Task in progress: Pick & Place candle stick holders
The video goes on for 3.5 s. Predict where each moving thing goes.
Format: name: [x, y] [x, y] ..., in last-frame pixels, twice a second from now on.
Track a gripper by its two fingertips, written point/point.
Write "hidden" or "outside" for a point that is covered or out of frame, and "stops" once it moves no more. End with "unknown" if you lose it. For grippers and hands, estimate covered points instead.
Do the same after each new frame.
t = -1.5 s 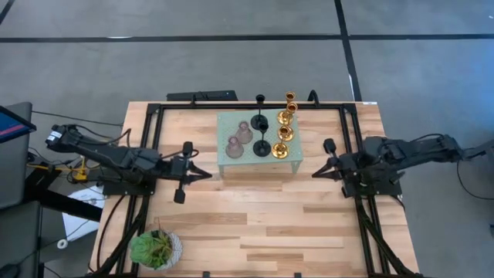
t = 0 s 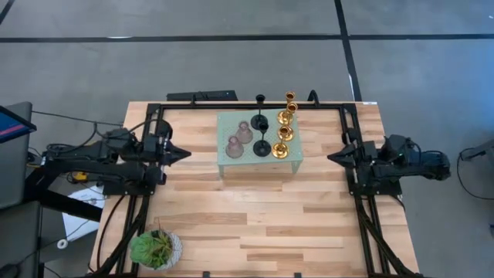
robot's left gripper: [193, 154]/[193, 154] [182, 155]/[182, 155] [182, 157]/[182, 157] [193, 164]/[193, 164] [194, 165]/[194, 165] [198, 173]/[198, 173] [199, 176]/[199, 176] [200, 178]/[200, 178]
robot's right gripper: [327, 156]/[327, 156] [325, 158]/[325, 158] [325, 158]/[325, 158] [315, 164]/[315, 164] [310, 168]/[310, 168] stops

